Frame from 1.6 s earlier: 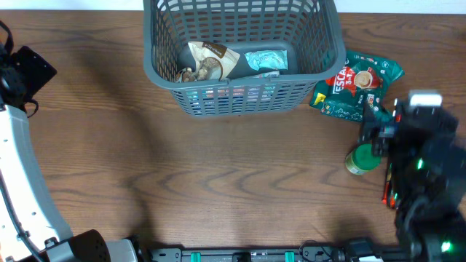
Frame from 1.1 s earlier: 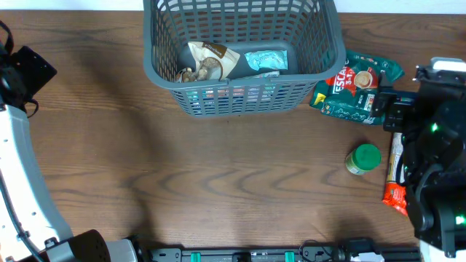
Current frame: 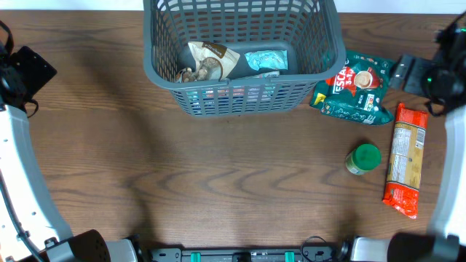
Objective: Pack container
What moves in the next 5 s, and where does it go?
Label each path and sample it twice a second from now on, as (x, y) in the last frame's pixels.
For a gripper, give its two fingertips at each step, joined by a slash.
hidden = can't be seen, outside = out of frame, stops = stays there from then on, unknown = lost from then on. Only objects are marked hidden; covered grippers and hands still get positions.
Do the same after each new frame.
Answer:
right gripper: (393, 73)/(434, 84) (385, 72)/(425, 84) (377, 72)/(415, 84) (369, 71)/(406, 84) (363, 72)/(400, 83) (357, 74)/(393, 84) (351, 81)/(386, 90) (349, 86)/(376, 93) (353, 87)/(366, 91) (357, 86)/(367, 88) (366, 76)/(376, 79)

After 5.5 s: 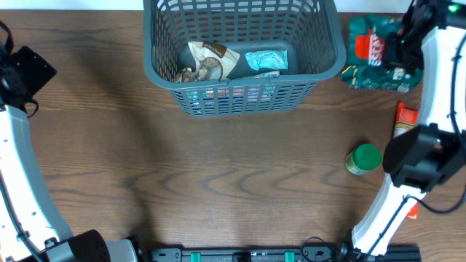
green Nescafe coffee bag: (382, 54) (421, 10) (335, 10) (291, 15) (268, 23) (267, 36) (270, 41) (270, 52) stops
right gripper: (387, 52)/(397, 55) (432, 20)/(443, 23) (354, 19)/(365, 18) (308, 22)/(319, 20) (278, 29)/(289, 27) (274, 41)/(285, 39) (276, 45)/(287, 44) (267, 44)/(303, 41) (292, 36)/(333, 37) (371, 19)/(414, 28) (443, 32)/(465, 49)

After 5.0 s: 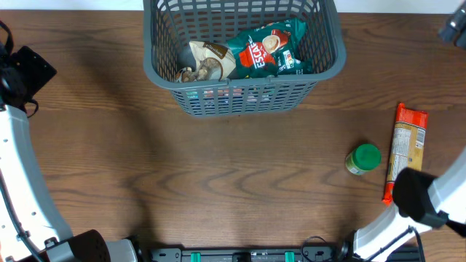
right gripper: (443, 32)/(465, 49) (439, 84)/(465, 105) (416, 131)/(449, 152) (403, 147)/(438, 168) (403, 147)/(437, 169) (405, 144)/(438, 162) (399, 143)/(433, 158) (394, 145)/(428, 158) (394, 143)/(427, 156) (395, 141)/(427, 154) (387, 145)/(420, 158)

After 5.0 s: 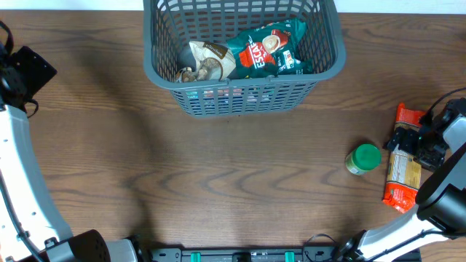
orange spaghetti packet: (406, 160) (405, 157) (405, 157) (419, 145) (402, 96) (377, 38) (344, 6) (298, 13) (265, 32) (255, 47) (249, 56)
right gripper: (387, 145)/(420, 158) (399, 147)/(413, 154) (400, 146)/(413, 152) (415, 132)/(428, 138) (396, 89)/(411, 93) (367, 39)/(386, 40) (335, 13)/(354, 10) (297, 24)/(310, 13) (267, 44)/(277, 29) (255, 57)/(264, 43) (250, 67)/(258, 49)

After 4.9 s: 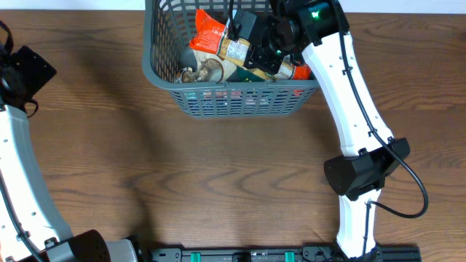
orange spaghetti packet: (250, 53) (245, 69) (241, 89) (240, 92) stops
right gripper: (252, 64)/(259, 49) (242, 79)/(252, 49) (241, 57)/(259, 30) (307, 33)/(350, 31) (376, 29)/(417, 43) (377, 61)/(416, 79) (362, 102)/(398, 121) (349, 137)/(383, 156) (346, 143)/(380, 160) (344, 143)/(379, 159) (350, 143)/(384, 161)

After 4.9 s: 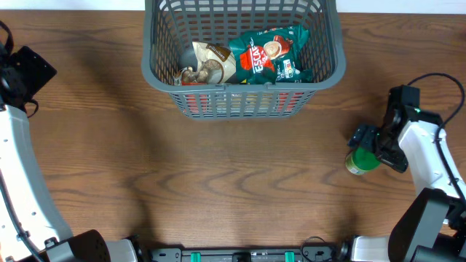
small jar with green lid: (363, 159) (363, 159) (363, 159) (363, 159) (363, 160) (363, 160) (375, 137) (359, 82) (335, 21) (275, 16) (265, 21)
right gripper: (351, 141)/(384, 160) (347, 148)/(380, 167) (346, 149)/(379, 167) (346, 150)/(378, 167) (352, 152)/(374, 165) (353, 152)/(374, 164) (366, 128)/(386, 141) (350, 83)/(372, 83) (325, 33)/(350, 19) (267, 28)/(287, 12) (256, 31)/(275, 16)

